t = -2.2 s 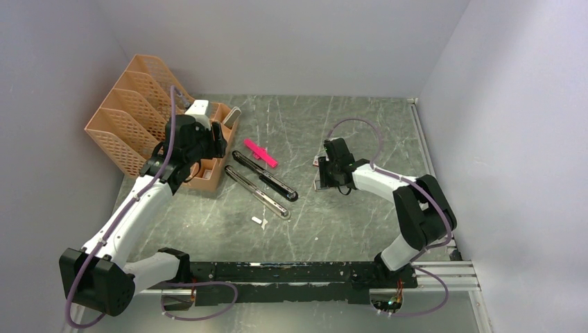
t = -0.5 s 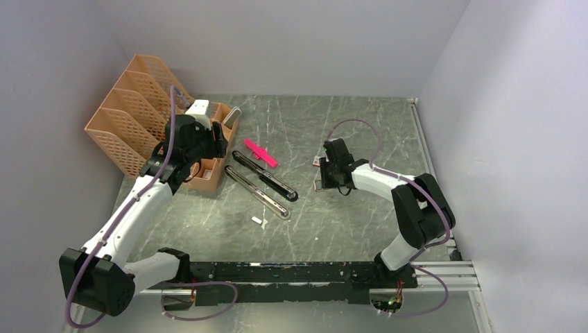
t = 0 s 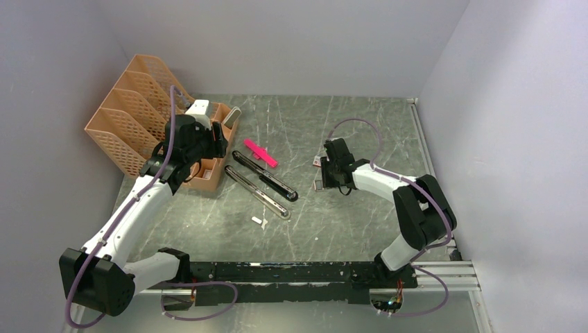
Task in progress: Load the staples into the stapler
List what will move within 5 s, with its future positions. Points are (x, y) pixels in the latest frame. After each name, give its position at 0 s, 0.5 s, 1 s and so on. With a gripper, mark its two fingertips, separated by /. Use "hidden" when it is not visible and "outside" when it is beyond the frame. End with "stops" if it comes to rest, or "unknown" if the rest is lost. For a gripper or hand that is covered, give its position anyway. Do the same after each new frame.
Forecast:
robot's right gripper: (324, 183)/(332, 182) (324, 182)/(333, 182) (324, 184)/(333, 184) (325, 184)/(332, 183) (326, 183)/(332, 182) (326, 181)/(332, 180) (315, 187)/(321, 186) (297, 213)/(303, 210) (285, 236)/(289, 231) (276, 234)/(280, 229) (274, 232)/(278, 226)

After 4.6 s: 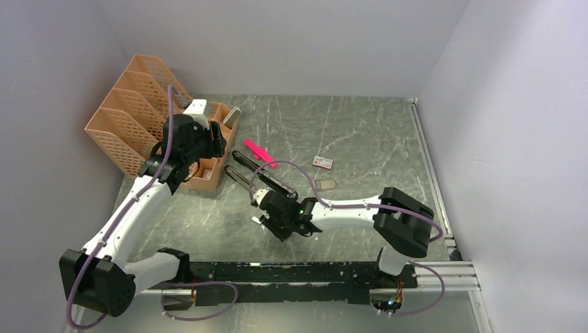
robot's left gripper: (210, 141)/(225, 142) (210, 141)/(225, 142) (210, 141)/(226, 142) (212, 141)/(227, 142) (226, 144)/(239, 148) (224, 141)/(238, 144) (214, 142)/(229, 144) stops
robot's right gripper: (275, 234)/(280, 228) (273, 229)/(277, 223) (265, 219)/(270, 213) (265, 214)/(270, 209) (280, 195)/(284, 190) (274, 207)/(278, 202) (267, 226)/(270, 220) (266, 231)/(269, 224) stops

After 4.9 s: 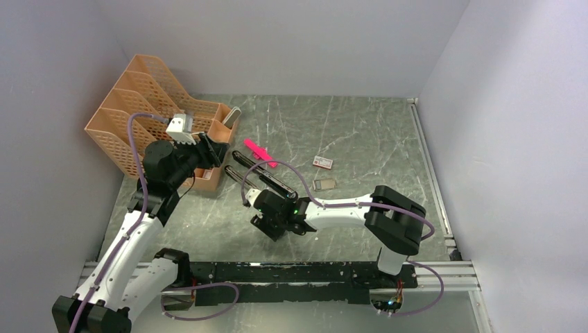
robot's left gripper: (213, 143)/(228, 144) (212, 143)/(227, 144) (213, 142)/(228, 144) (217, 141)/(231, 147) (236, 165)/(243, 191) (242, 175)/(243, 211) (258, 188)/(254, 220) (267, 193)/(262, 221) (268, 198)/(264, 218) (268, 200)/(265, 216) (268, 203)/(266, 212)
robot's right gripper: (268, 233)/(274, 224) (269, 231)/(272, 226) (273, 232)/(276, 226) (274, 209)/(278, 203) (279, 207)/(282, 200) (272, 204)/(275, 196) (265, 210)/(267, 201) stops

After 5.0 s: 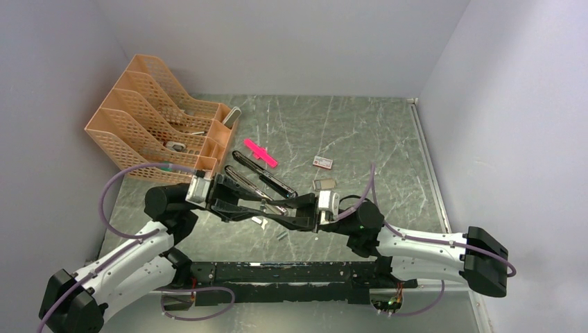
wide silver staple strip: (264, 208) (266, 197) (269, 187) hidden hidden hidden hidden hidden hidden (241, 218) (241, 218)
robot's left gripper: (268, 202)/(266, 212) (268, 200)/(266, 210) (271, 182)/(271, 191) (263, 196)/(263, 203) (247, 208)/(247, 215) (244, 216)/(243, 222) (244, 216)/(244, 222) (245, 215)/(244, 222) (245, 214)/(244, 224) (250, 200)/(249, 212) (255, 166)/(262, 180)
robot's right gripper: (264, 212)/(266, 203) (269, 220)/(276, 190) (291, 179)/(309, 165) (308, 170)/(324, 165) (305, 176)/(321, 170) (305, 176)/(320, 170) (304, 177)/(320, 171) (304, 177)/(321, 171) (306, 178)/(323, 172) (306, 178)/(324, 172) (292, 201)/(303, 186)

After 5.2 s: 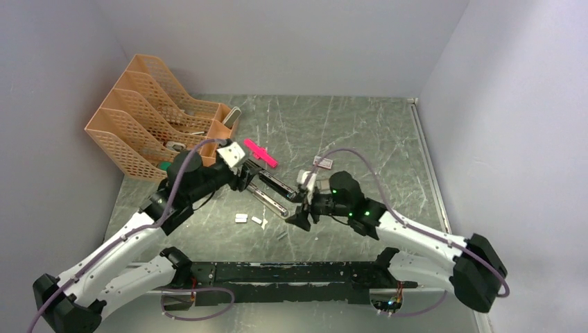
thin grey staple strip: (282, 235) (282, 235) (282, 235) (282, 235) (282, 235) (282, 235) (282, 235) (282, 235) (281, 235) (269, 222) (262, 203)
robot's left gripper: (250, 154)/(261, 168) (217, 140)/(235, 149) (207, 141)/(226, 149) (207, 140)/(226, 149) (208, 141)/(227, 149) (210, 141)/(227, 149) (211, 141)/(228, 149) (212, 141)/(228, 149) (212, 142)/(227, 149) (210, 144)/(216, 147) (242, 166)/(251, 187)
robot's right gripper: (285, 220)/(291, 201) (288, 245)/(283, 228) (287, 240)/(281, 226) (286, 238)/(281, 228) (286, 238)/(281, 228) (286, 238)/(282, 230) (285, 239)/(281, 232) (284, 237)/(282, 233) (283, 237)/(282, 234) (271, 223)/(270, 220) (262, 203)/(263, 199)

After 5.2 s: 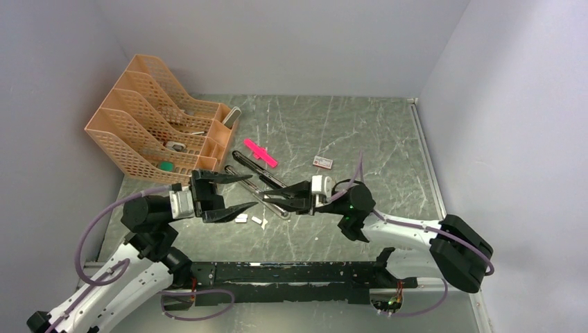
thin grey staple strip: (260, 196) (267, 195) (266, 197) (264, 197) (264, 198) (263, 201) (263, 202) (267, 193) (270, 186) hidden hidden
robot's left gripper: (252, 175)/(257, 199) (260, 184)/(261, 208) (262, 187)/(263, 205) (263, 191)/(263, 205) (263, 194)/(263, 203) (263, 197)/(263, 202) (264, 200)/(264, 204) (264, 188)/(264, 192) (272, 184)/(272, 188) (278, 224)/(277, 227) (281, 228)/(280, 231)
robot's right gripper: (263, 197)/(264, 193) (268, 196)/(269, 191) (266, 198)/(266, 194) (265, 199)/(266, 194) (265, 200)/(265, 195) (264, 201)/(264, 196) (265, 210)/(266, 190) (295, 170)/(313, 150) (318, 149)/(341, 150) (328, 150)/(349, 152) (328, 151)/(350, 152)

